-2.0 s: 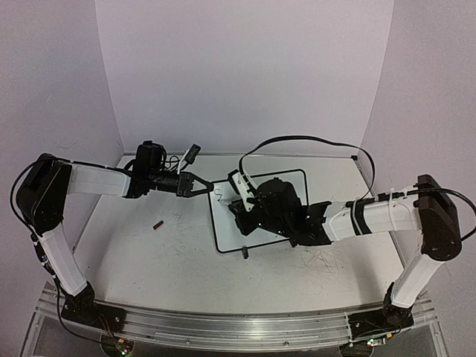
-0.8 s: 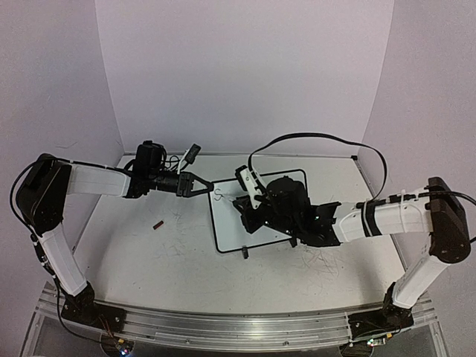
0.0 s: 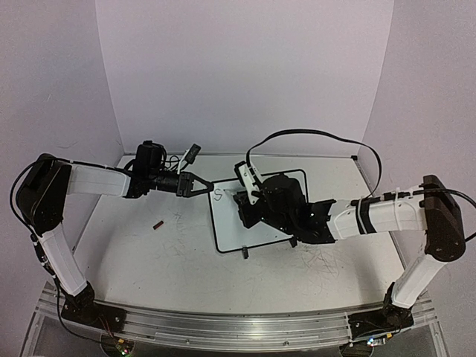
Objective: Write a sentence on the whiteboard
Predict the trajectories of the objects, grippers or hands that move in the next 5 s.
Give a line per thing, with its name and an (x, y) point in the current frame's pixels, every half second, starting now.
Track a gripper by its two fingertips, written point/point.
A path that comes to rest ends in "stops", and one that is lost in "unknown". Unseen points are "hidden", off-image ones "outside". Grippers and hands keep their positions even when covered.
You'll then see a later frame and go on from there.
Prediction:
white marker pen: (235, 197) (234, 197) (234, 197) (234, 199) (235, 202) (236, 204) (237, 206) (241, 206) (235, 199) stops
robot's right gripper: (235, 197)/(237, 196) (234, 195)/(236, 194) (234, 196)/(236, 195) (235, 199)/(237, 198) (236, 202)/(238, 201) (236, 204)/(238, 203) (238, 206)/(240, 205) (243, 207)/(245, 206) (235, 200)/(237, 198) stops

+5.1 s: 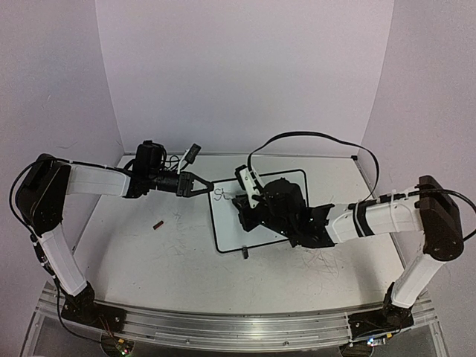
white marker pen: (233, 200) (233, 199) (233, 198) (234, 198) (240, 197) (246, 196) (241, 198) stops
robot's right gripper: (234, 200)/(236, 199) (236, 200)/(237, 199) (234, 199)/(236, 198) (235, 198)/(237, 197) (240, 199)/(242, 198) (248, 192)/(250, 191) (242, 198)/(244, 196) stops

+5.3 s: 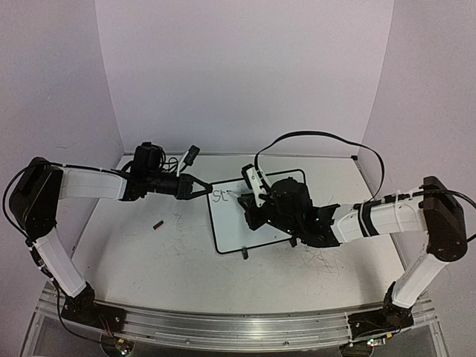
white marker pen: (239, 199) (239, 200) (240, 203) (242, 203) (244, 202) (247, 200) (245, 198) (245, 199) (245, 201) (246, 204) (249, 213)
robot's right gripper: (240, 199)/(242, 198) (240, 200)/(241, 199) (241, 203)/(242, 202) (242, 206)/(244, 205) (248, 205)/(249, 204) (248, 200)/(249, 199) (245, 198)/(247, 197) (245, 199)/(247, 198) (246, 201)/(248, 200) (246, 204)/(248, 203) (250, 212)/(252, 211)

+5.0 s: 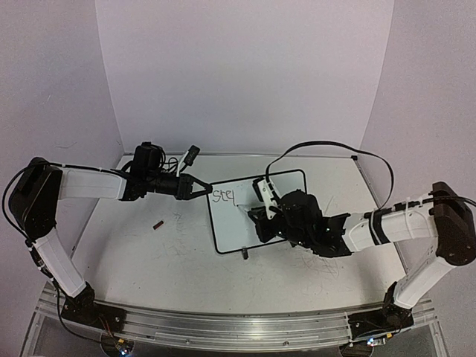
white marker pen: (249, 213) (246, 200) (244, 199) (245, 198) (248, 198) (250, 200) (247, 202) (249, 200) (267, 192) (261, 200) (259, 200)
robot's right gripper: (250, 212)/(252, 211) (246, 199)/(247, 198) (246, 200)/(247, 199) (246, 198)/(248, 197) (250, 198)/(252, 197) (251, 200)/(252, 199) (248, 203)/(250, 202) (249, 202)/(251, 201) (266, 194)/(268, 193) (261, 200)/(263, 199) (259, 200)/(260, 199)

